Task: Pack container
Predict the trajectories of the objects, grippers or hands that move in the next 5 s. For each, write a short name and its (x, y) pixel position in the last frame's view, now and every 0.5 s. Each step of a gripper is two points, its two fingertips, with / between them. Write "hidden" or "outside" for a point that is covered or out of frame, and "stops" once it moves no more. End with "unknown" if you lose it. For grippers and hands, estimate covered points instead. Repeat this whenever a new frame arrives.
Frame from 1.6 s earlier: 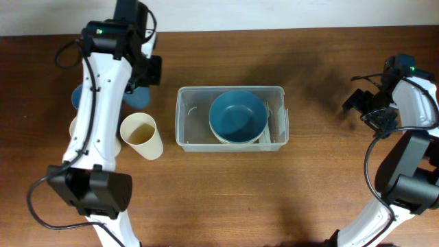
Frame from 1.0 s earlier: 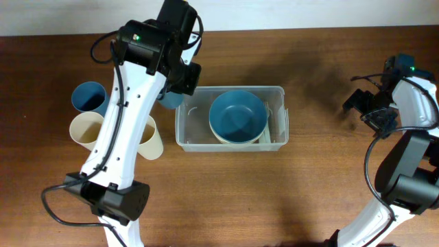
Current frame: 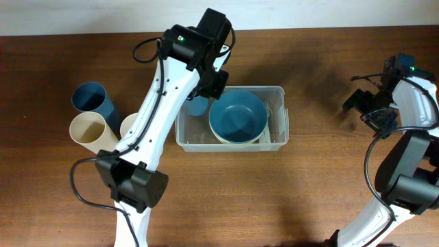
robot's left gripper: (210, 91)/(210, 91) (213, 96)/(213, 97) (211, 97)/(217, 99) (209, 90)/(216, 92) (150, 56)/(174, 59) (91, 77)/(113, 71) (100, 89)/(121, 83) (106, 98)/(126, 93) (110, 96)/(116, 95) (111, 99)/(115, 98) (113, 97)/(113, 97)

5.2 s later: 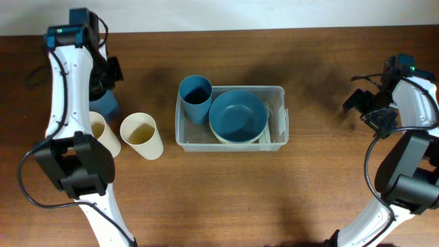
blue cup: (100, 101) (141, 77) (171, 68) (184, 80) (195, 91) stops
robot's left gripper: (113, 87)/(113, 87) (147, 46)/(147, 46) (182, 69)/(182, 69) (196, 79)/(196, 79) (197, 82)/(204, 84) (190, 79)/(206, 84) (162, 82)/(182, 86) (151, 123)/(170, 126) (146, 130)/(164, 132) (154, 133)/(163, 133) (160, 136)/(160, 136)

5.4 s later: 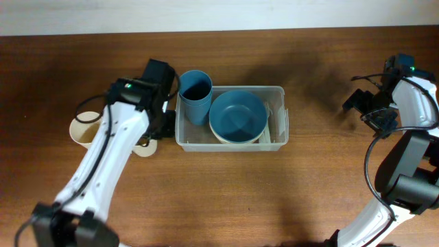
cream cup: (141, 136) (153, 130) (171, 126) (190, 125) (192, 125) stops
cream cup: (95, 134) (95, 134) (95, 134) (95, 134) (95, 134) (95, 134) (95, 135) (96, 135) (97, 135) (110, 125) (130, 105)
robot's left gripper: (157, 133)/(157, 133) (157, 133)/(157, 133) (182, 131)/(182, 131) (194, 128)/(194, 128) (193, 125)/(197, 128) (194, 125)/(196, 127) (123, 119)/(152, 119) (91, 124)/(119, 115) (98, 132)/(119, 124) (117, 131)/(117, 131) (135, 106)/(135, 106)

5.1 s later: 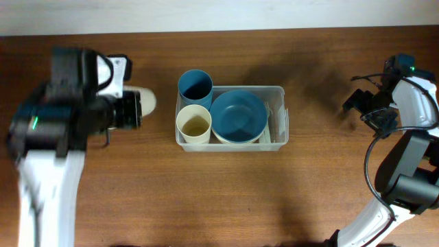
cream cup: (133, 102) (168, 108) (186, 117) (189, 121) stops
robot's left gripper: (139, 105)/(139, 105) (170, 118)/(170, 118) (194, 128)/(194, 128) (187, 121)/(196, 129) (186, 116)/(196, 123) (102, 99)/(149, 99) (77, 106)/(125, 97) (58, 119)/(108, 108) (53, 115)/(103, 106) (104, 144)/(144, 144) (118, 155)/(154, 156)

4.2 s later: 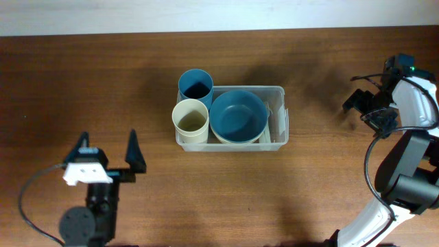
robot's left gripper: (89, 132)/(132, 130) (111, 149)/(149, 150) (118, 155)/(154, 156) stops
robot's right gripper: (346, 113)/(372, 134) (346, 113)/(372, 134) (346, 113)/(372, 134) (346, 113)/(372, 134) (346, 113)/(372, 134) (341, 84)/(372, 104) (341, 85)/(381, 100) (337, 119)/(372, 125) (318, 142)/(349, 147) (302, 150)/(335, 150) (302, 151)/(336, 150)

